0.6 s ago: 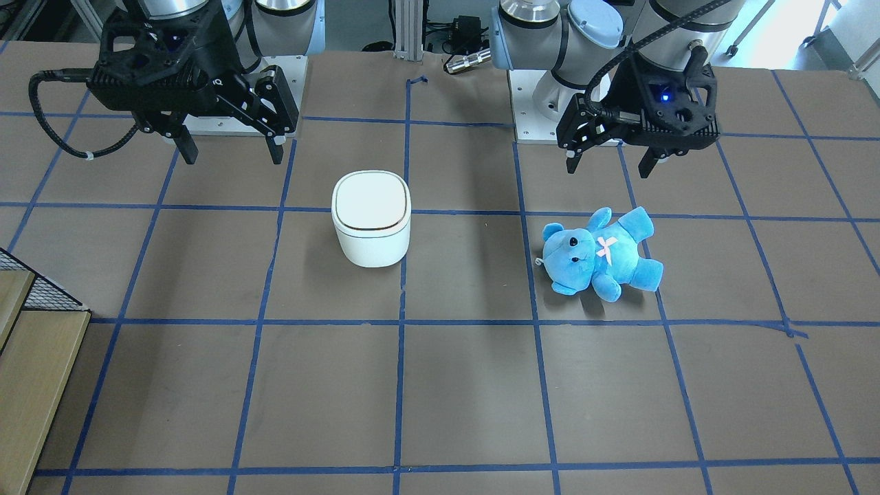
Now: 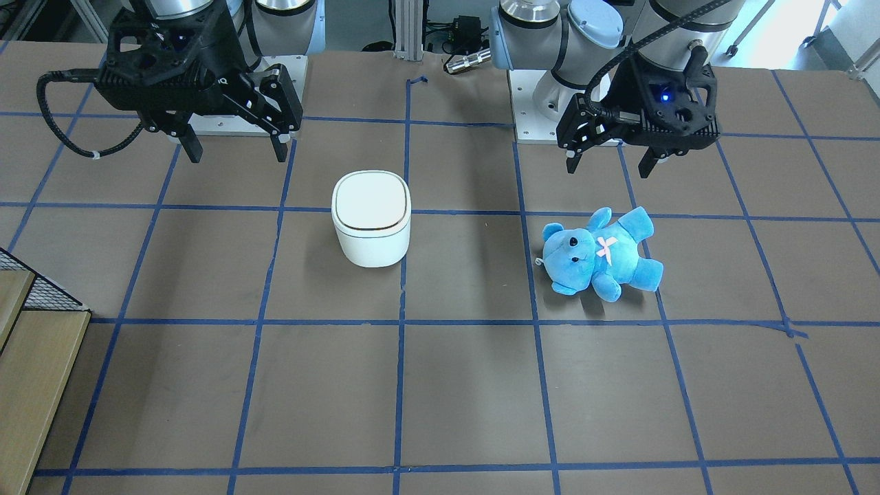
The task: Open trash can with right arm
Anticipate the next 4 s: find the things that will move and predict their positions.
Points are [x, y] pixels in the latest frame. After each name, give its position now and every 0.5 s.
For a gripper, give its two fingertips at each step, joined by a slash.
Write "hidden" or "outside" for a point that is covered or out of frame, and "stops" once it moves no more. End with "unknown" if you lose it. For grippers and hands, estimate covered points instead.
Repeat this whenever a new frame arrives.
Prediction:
white trash can lid: [371, 199] [371, 199] [371, 199] [371, 200] [371, 200] [373, 199] [378, 192] [383, 185] [386, 180]
robot's right gripper: [280, 158]/[202, 157] [287, 160]/[210, 159] [342, 171]/[290, 171] [340, 195]/[338, 195] [354, 197]/[354, 197] [361, 200]/[354, 200] [374, 172]/[318, 171] [320, 172]/[248, 171] [297, 176]/[222, 177]

